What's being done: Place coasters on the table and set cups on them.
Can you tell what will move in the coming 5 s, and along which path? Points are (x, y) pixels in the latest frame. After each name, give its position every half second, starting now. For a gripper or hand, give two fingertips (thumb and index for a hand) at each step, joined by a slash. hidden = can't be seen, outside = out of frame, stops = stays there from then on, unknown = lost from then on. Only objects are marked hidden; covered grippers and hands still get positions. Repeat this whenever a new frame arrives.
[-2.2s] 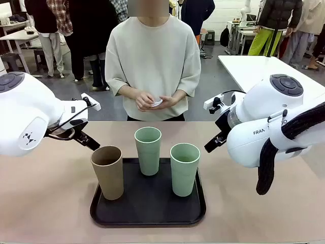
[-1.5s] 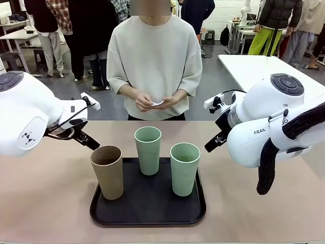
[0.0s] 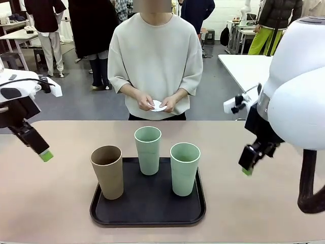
white paper coaster: (157, 105) (156, 104) (156, 104) (156, 104) (156, 104) (156, 104) (155, 104) (114, 119) (72, 134) (62, 143) (62, 143)
hand on the left: (154, 105)/(154, 108) (153, 105)/(153, 108) (153, 104)/(152, 107) (152, 104)/(152, 107) (150, 104)/(151, 106) (151, 103)/(151, 106) (149, 103)/(149, 106) (110, 116)/(107, 116) (70, 128)/(65, 126) (73, 133)/(63, 127) (124, 111)/(122, 112)
hand on the right: (160, 106)/(164, 110) (160, 106)/(162, 109) (160, 105)/(162, 108) (160, 104)/(161, 108) (160, 104)/(161, 108) (162, 104)/(162, 109) (163, 105)/(162, 109) (165, 105)/(164, 109) (166, 105)/(165, 109) (167, 105)/(165, 109) (157, 104)/(157, 108)
robot's left gripper: (50, 157)/(35, 143) (47, 159)/(32, 145) (44, 142)/(38, 146) (4, 117)/(6, 136) outside outside stops
robot's right gripper: (266, 152)/(245, 167) (270, 159)/(249, 175) (285, 146)/(269, 142) (320, 157)/(319, 135) outside outside stops

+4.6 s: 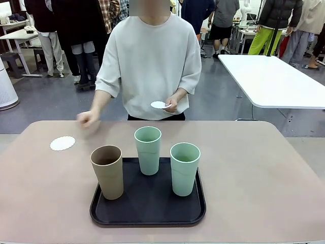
white paper coaster: (160, 105) (150, 104) (146, 104) (145, 103) (154, 102) stops
white paper coaster: (160, 105) (150, 105) (146, 104) (145, 104) (154, 103) (158, 102) (157, 103) stops
hand on the left: (84, 126)/(79, 121) (134, 108)/(133, 110) (141, 104)/(141, 107) (140, 103)/(140, 107) (149, 101)/(149, 105) (153, 101)/(154, 104) (152, 101)/(153, 105) (151, 102)/(151, 105) stops
hand on the right: (166, 105)/(165, 109) (155, 104)/(155, 108) (150, 104)/(151, 107) (150, 104)/(150, 107) (158, 103)/(157, 106) (161, 103)/(160, 105) (160, 102)/(158, 105) (158, 101)/(158, 105) (157, 100)/(159, 104) stops
robot's left gripper: outside outside (14, 130)/(8, 125) (26, 153)/(35, 135) (10, 155)/(28, 142) (14, 159)/(34, 142) (51, 146)/(63, 124) (69, 174)/(84, 155) (67, 175)/(83, 156) (72, 175)/(86, 156) (86, 175)/(98, 156)

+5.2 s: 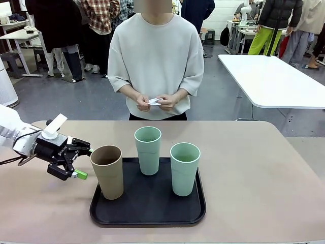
brown cup: (108, 171) (108, 171) (110, 172) (112, 172) (112, 172) (113, 173) (111, 170) (82, 138) (53, 117) (48, 112) (47, 111)
robot's left gripper: (87, 177)/(99, 158) (94, 180)/(107, 160) (100, 183)/(113, 163) (105, 186)/(119, 167) (107, 190)/(121, 171) (119, 189)/(124, 183) (113, 191)/(126, 175) (86, 160)/(99, 142) (52, 132)/(64, 119) (54, 132)/(66, 119) (53, 126)/(62, 114)

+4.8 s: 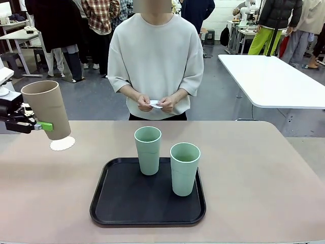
brown cup: (48, 109) (46, 113) (45, 107) (47, 107) (51, 110) (58, 118) (57, 121) (55, 123) (55, 124) (56, 125) (56, 126)
robot's left gripper: (53, 127)/(64, 114) (52, 128)/(58, 117) (53, 120)/(56, 110) (54, 120)/(56, 110) (59, 123)/(62, 113) (64, 131)/(67, 121) (63, 133)/(66, 124) (60, 134)/(65, 126) (60, 135)/(65, 127) (61, 138)/(66, 129) (59, 139)/(66, 129)

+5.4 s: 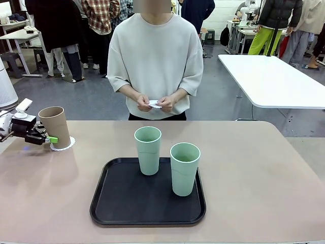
robot's left gripper: (58, 141)/(65, 130) (57, 142)/(64, 131) (48, 142)/(54, 130) (27, 135)/(33, 120) (10, 117)/(16, 98) (7, 122)/(19, 103) (2, 139)/(16, 119) (1, 139)/(15, 119) (5, 145)/(18, 126) (24, 157)/(13, 143) (24, 155)/(6, 141)

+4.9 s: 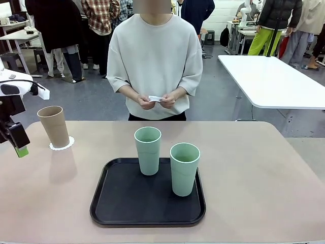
white paper coaster: (156, 99) (156, 100) (156, 102) (157, 101) (158, 104) (195, 117) (235, 135) (247, 143) stops
white paper coaster: (155, 99) (155, 101) (155, 102) (155, 102) (155, 103) (154, 103) (151, 102) (148, 101) (145, 101) (140, 101) (141, 101)
hand on the left: (149, 100)/(154, 102) (149, 101)/(154, 104) (149, 101)/(153, 105) (148, 101)/(152, 106) (149, 102)/(153, 107) (148, 101)/(152, 106) (145, 100)/(150, 105) (143, 100)/(147, 105) (140, 99)/(144, 104) (135, 101)/(139, 105) (136, 101)/(140, 105)
hand on the right: (163, 97)/(160, 101) (162, 100)/(160, 103) (161, 103)/(160, 106) (160, 100)/(161, 106) (161, 104)/(164, 108) (199, 115)/(203, 116) (238, 132)/(245, 130) (208, 124)/(212, 123) (151, 100)/(151, 104) (145, 100)/(146, 104) (146, 100)/(145, 104)
robot's left gripper: (23, 155)/(5, 142) (33, 145)/(24, 143) outside/(8, 126) outside stops
robot's right gripper: outside outside outside outside outside outside outside outside outside outside (316, 152)/(313, 143)

